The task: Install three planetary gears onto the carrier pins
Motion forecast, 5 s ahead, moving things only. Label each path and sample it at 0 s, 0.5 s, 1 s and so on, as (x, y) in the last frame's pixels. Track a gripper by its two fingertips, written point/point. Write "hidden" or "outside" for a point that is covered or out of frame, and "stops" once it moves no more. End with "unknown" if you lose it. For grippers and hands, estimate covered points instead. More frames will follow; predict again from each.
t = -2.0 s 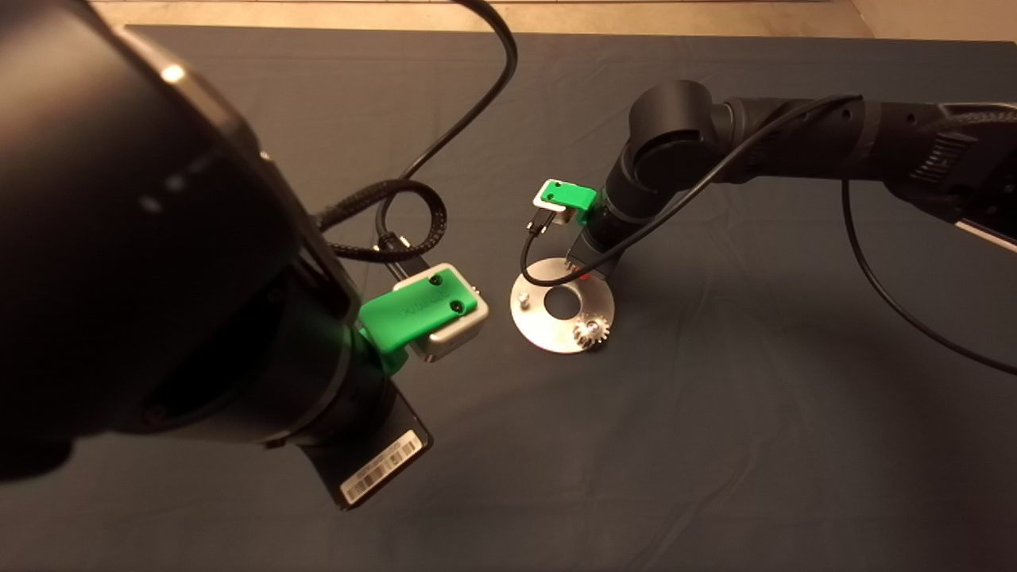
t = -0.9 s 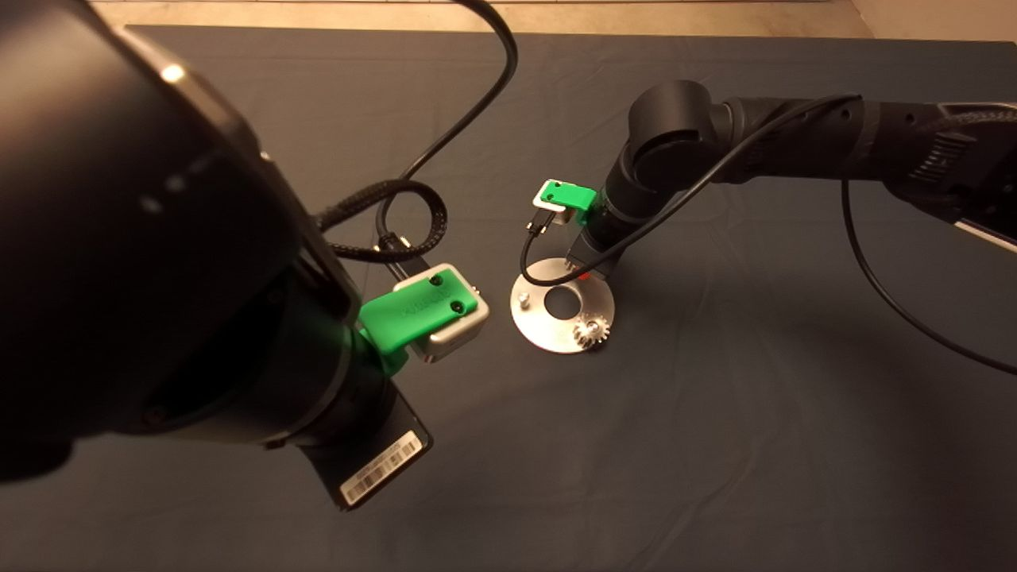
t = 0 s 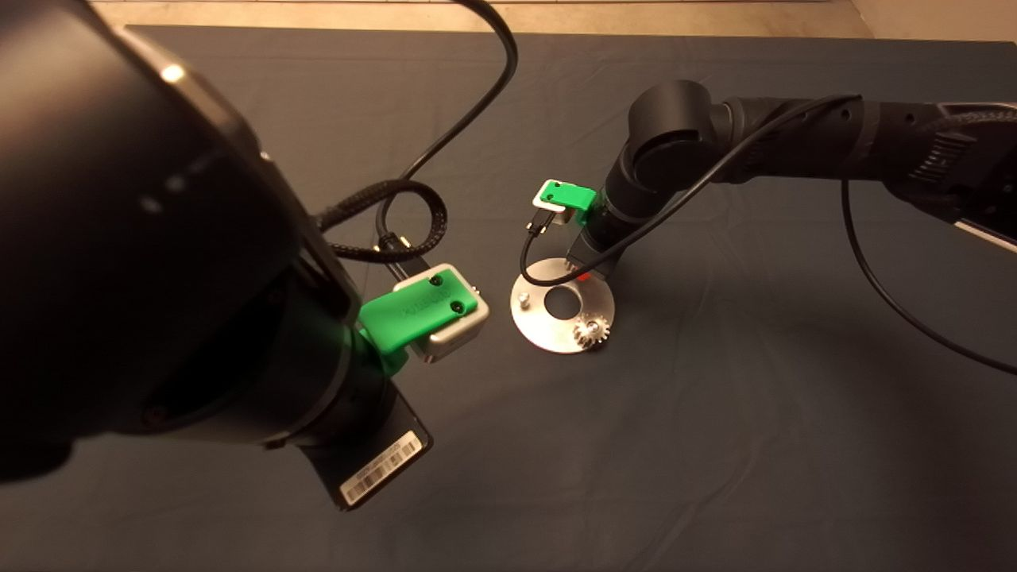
robot's left gripper: (355, 384)/(398, 442) (355, 384)/(398, 442) (355, 384)/(398, 442) (355, 385)/(398, 443) (355, 385)/(398, 443) (369, 388)/(407, 451) (400, 354)/(436, 413) (443, 325)/(471, 377) (466, 304)/(491, 346) (469, 298)/(493, 334) (472, 298)/(495, 333)
robot's right gripper: (579, 275)/(593, 252) (578, 277)/(594, 250) (590, 290)/(608, 256) (606, 293)/(623, 257) (685, 307)/(698, 267) (744, 366)/(752, 313) (770, 397)/(780, 339) (782, 405)/(795, 344) (786, 410)/(799, 348) stops

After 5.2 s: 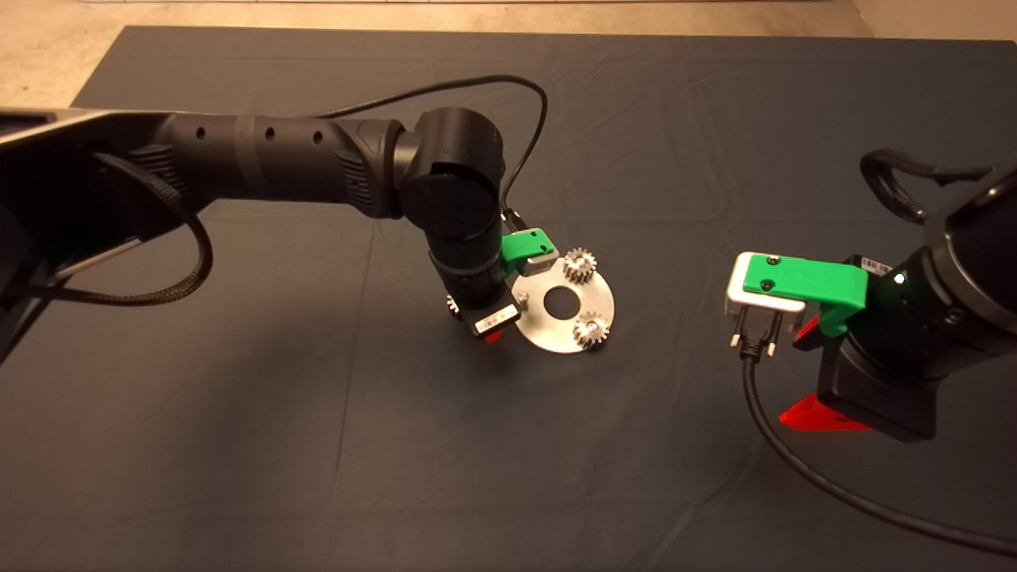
robot's left gripper: (471, 297)/(493, 331) (470, 284)/(492, 318) (467, 280)/(488, 314) (462, 282)/(482, 315) (452, 281)/(473, 313) (450, 281)/(470, 312) (450, 285)/(469, 314) (452, 285)/(467, 308) stops

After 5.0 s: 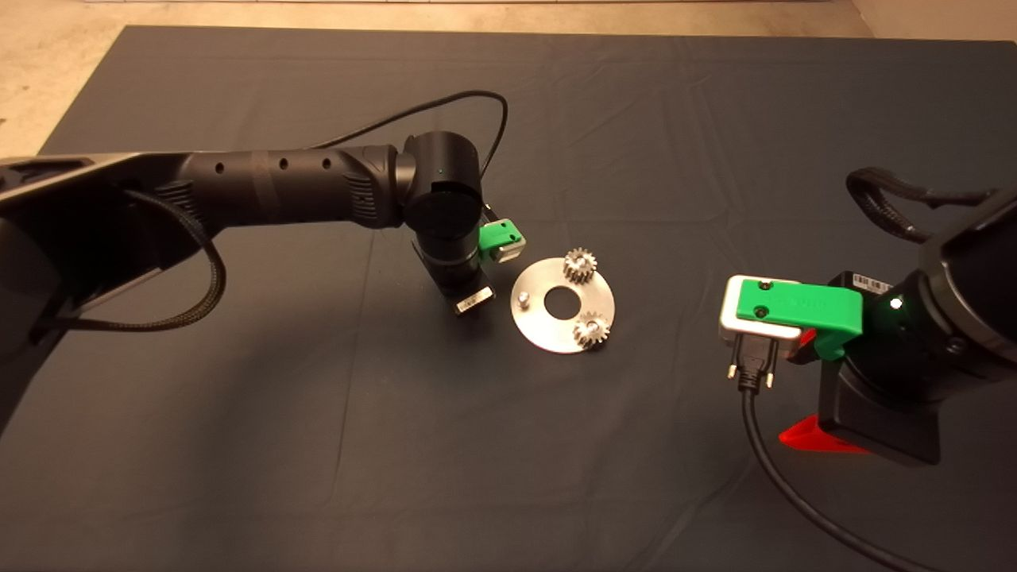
small silver gear: hidden hidden hidden (504, 281) (520, 283) (524, 282) (526, 284) hidden hidden hidden hidden
robot's left gripper: (455, 288)/(466, 305) (459, 266)/(471, 282) (468, 260)/(482, 277) (501, 271)/(515, 291) (512, 272)/(526, 291) (519, 261)/(532, 280) (523, 270)/(537, 289) (526, 279)/(539, 299) stops

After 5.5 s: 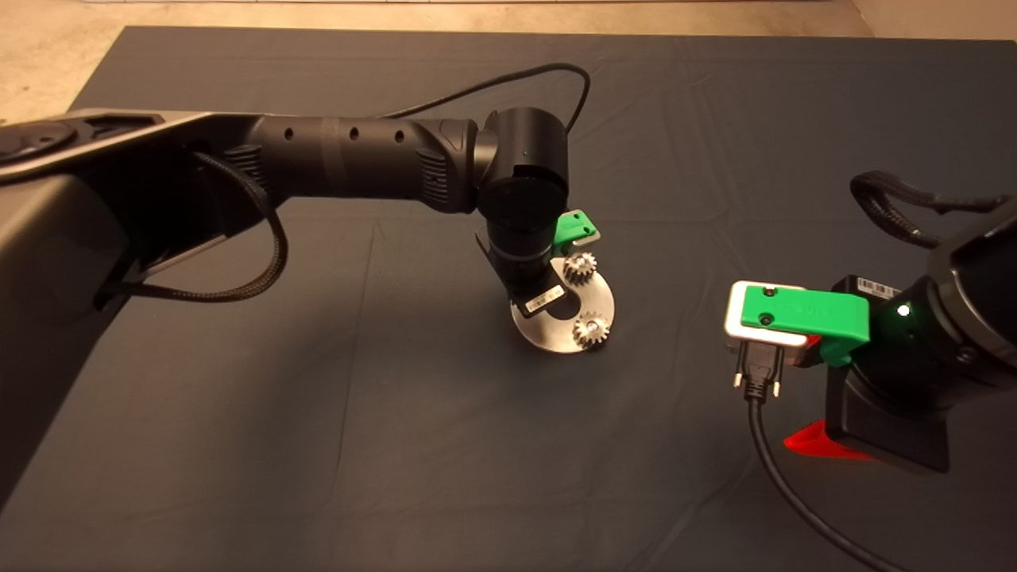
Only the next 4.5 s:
robot's left gripper: (516, 285)/(529, 302) (516, 289)/(528, 307) (514, 287)/(527, 304) (514, 286)/(527, 303) (514, 290)/(527, 307) (514, 290)/(527, 307) (512, 288)/(528, 309) (509, 287)/(531, 315) (515, 300)/(536, 332) (498, 380)/(520, 423)

